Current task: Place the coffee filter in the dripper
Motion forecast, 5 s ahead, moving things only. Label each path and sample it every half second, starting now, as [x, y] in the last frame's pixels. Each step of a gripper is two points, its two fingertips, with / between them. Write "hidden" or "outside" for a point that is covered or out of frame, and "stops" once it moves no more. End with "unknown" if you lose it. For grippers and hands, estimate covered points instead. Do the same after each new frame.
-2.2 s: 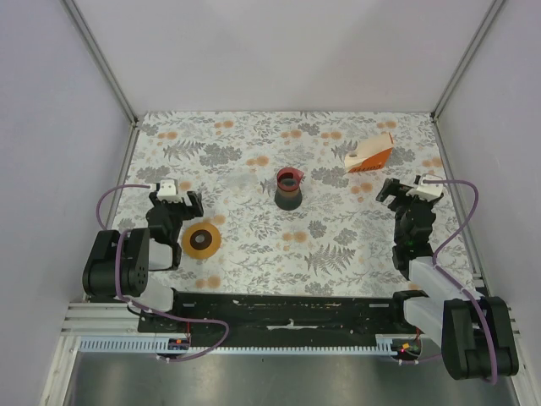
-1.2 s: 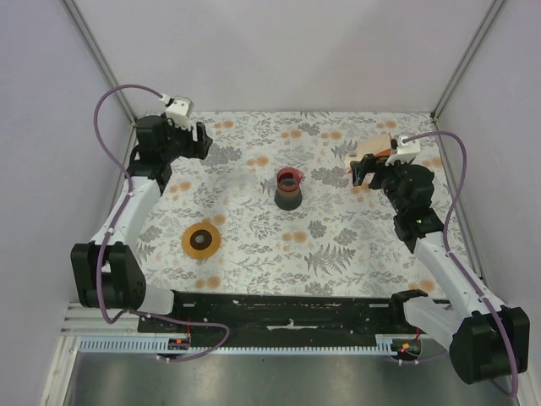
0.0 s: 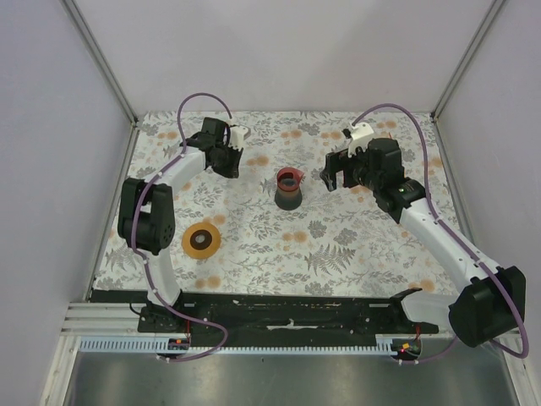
wooden ring holder: [201, 240] [201, 240] [201, 240] [201, 240] [203, 237] [212, 219] [230, 181] [233, 184] [233, 185] [231, 183] [246, 166]
robot's left gripper: [236, 176]/[237, 176] [225, 175]/[237, 181] [191, 202]/[201, 208] [193, 231]/[200, 236] [200, 232]/[201, 233] [209, 220]/[209, 220] [230, 172]/[230, 172] [235, 178]/[235, 178] [236, 181]/[236, 181] [236, 180]/[236, 180] [210, 151]/[223, 159]
robot's right gripper: [322, 175]/[347, 164] [321, 177]/[346, 166] [320, 178]/[344, 166] [319, 179]/[343, 166] [318, 180]/[343, 167] [305, 185]/[326, 166] [268, 190]/[284, 155] [239, 182]/[252, 150] [233, 180]/[244, 149] [234, 171]/[239, 157] [260, 152]/[267, 141]

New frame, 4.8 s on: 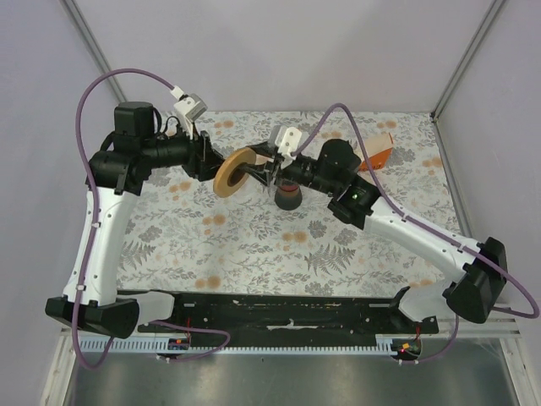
wooden ring holder: [234, 172] [272, 152] [285, 168] [285, 170] stops
clear glass dripper: [242, 182] [242, 182] [242, 182] [242, 182] [242, 182] [242, 182] [242, 182] [242, 183] [242, 186] [245, 176] [256, 168]
robot's left gripper: [222, 158]/[232, 167] [197, 148]/[213, 155] [196, 154]/[212, 161] [197, 158]/[213, 164] [200, 163]/[215, 169] [209, 170]/[223, 174] [216, 176]/[231, 180] [219, 177]/[232, 182] [238, 178]/[238, 178] [234, 168]/[234, 168] [240, 168]/[240, 168]
robot's right gripper: [240, 161]/[246, 148] [280, 147]/[287, 139] [290, 164]/[297, 157] [291, 166]/[298, 160] [290, 167]/[301, 157] [289, 166]/[303, 155] [305, 162]/[328, 144] [312, 163]/[336, 146] [311, 163]/[335, 146] [270, 164]/[289, 147] [255, 158]/[255, 158]

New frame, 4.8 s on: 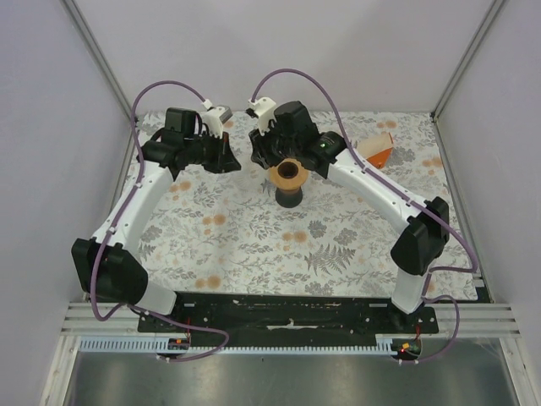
clear glass dripper: [252, 170] [266, 164] [287, 158] [286, 163] [285, 166] [284, 167] [285, 162] [285, 162] [286, 165] stops
robot's left gripper: [240, 167]/[240, 167] [226, 157]/[244, 162] [204, 146]/[225, 150] [207, 154]/[226, 155] [252, 158]/[268, 161] [273, 160]/[273, 160] [275, 156]/[275, 156] [276, 157]/[276, 157] [273, 155]/[276, 156] [266, 155]/[275, 158] [261, 147]/[272, 152]
robot's right gripper: [254, 157]/[261, 152] [274, 148]/[274, 148] [295, 144]/[295, 144] [293, 149]/[293, 149] [288, 154]/[288, 154] [289, 155]/[289, 155] [290, 152]/[290, 152] [291, 153]/[291, 153] [289, 158]/[292, 157] [289, 159]/[303, 152] [326, 129]/[351, 121]

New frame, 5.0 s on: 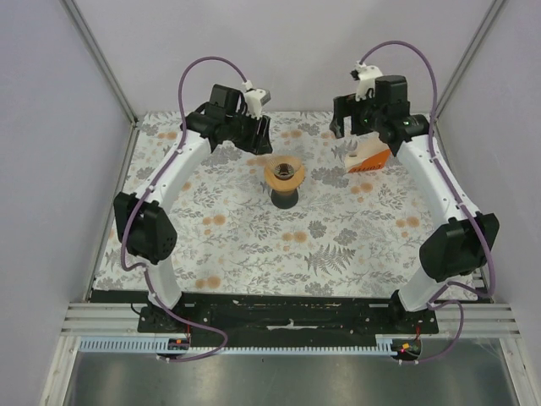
white paper coffee filter: [369, 150] [369, 150] [369, 150] [369, 150] [369, 150] [369, 150] [363, 152] [348, 149] [307, 147] [287, 154] [281, 147]
robot's left gripper: [260, 146]/[271, 151] [242, 142]/[253, 148] [240, 145]/[251, 151] [237, 144]/[248, 150] [236, 144]/[247, 149] [236, 145]/[246, 151] [235, 145]/[245, 150] [236, 148]/[247, 157] [255, 146]/[267, 168] [269, 159]/[271, 166] [267, 167]/[267, 167]
robot's right gripper: [331, 127]/[357, 120] [341, 155]/[352, 137] [342, 171]/[347, 156] [349, 170]/[351, 163] [350, 166]/[351, 163] [352, 164]/[352, 164] [352, 147]/[352, 147] [349, 121]/[349, 121] [309, 122]/[309, 122] [286, 142]/[286, 142] [290, 166]/[296, 142]

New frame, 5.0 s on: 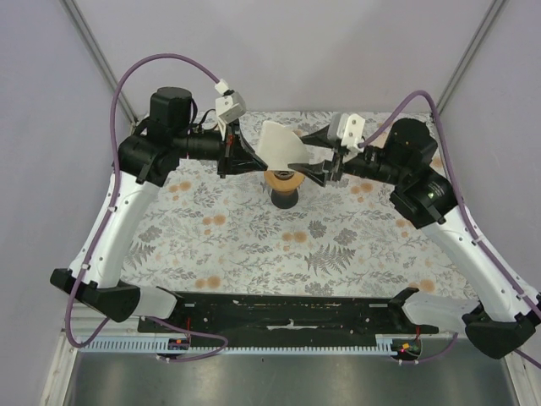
white paper coffee filter: [281, 146] [280, 157] [278, 162] [276, 162] [273, 167] [276, 169] [279, 173] [276, 175] [276, 179] [276, 179] [276, 172]
robot's left gripper: [268, 167]/[268, 167] [264, 175]/[264, 175] [263, 178]/[263, 178] [263, 179]/[263, 179] [262, 184]/[262, 184] [263, 188]/[263, 188] [264, 188]/[264, 188] [262, 188]/[262, 188] [261, 185]/[261, 185] [259, 180]/[259, 180] [259, 181]/[259, 181]
robot's right gripper: [289, 163]/[295, 140] [290, 169]/[298, 139] [285, 170]/[289, 146] [282, 165]/[286, 145] [283, 160]/[286, 146] [283, 156]/[286, 146] [285, 151]/[285, 150] [281, 161]/[282, 156] [282, 162]/[282, 162] [285, 173]/[285, 172] [307, 164]/[314, 138]

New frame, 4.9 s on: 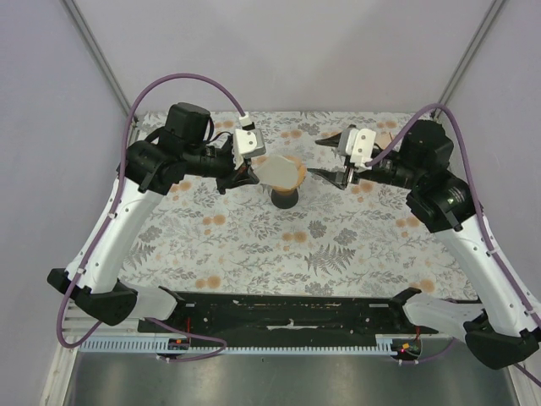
white paper coffee filter: [276, 172] [276, 171] [276, 172] [277, 165] [274, 169] [273, 174] [273, 175] [270, 179] [267, 187] stops
robot's left gripper: [259, 181]/[259, 181] [259, 181]/[259, 181] [260, 175]/[263, 190] [249, 162]/[253, 176] [269, 155]/[272, 161] [275, 161]/[277, 166] [276, 171]/[277, 172] [272, 176]/[272, 176] [270, 185]/[270, 185] stops
robot's right gripper: [308, 168]/[314, 142] [294, 183]/[294, 154] [287, 172]/[287, 172] [288, 168]/[288, 168] [284, 171]/[284, 171] [284, 172]/[284, 172] [284, 181]/[284, 181] [291, 184]/[293, 164] [289, 167]/[290, 153] [281, 167]/[281, 158] [281, 166]/[281, 159]

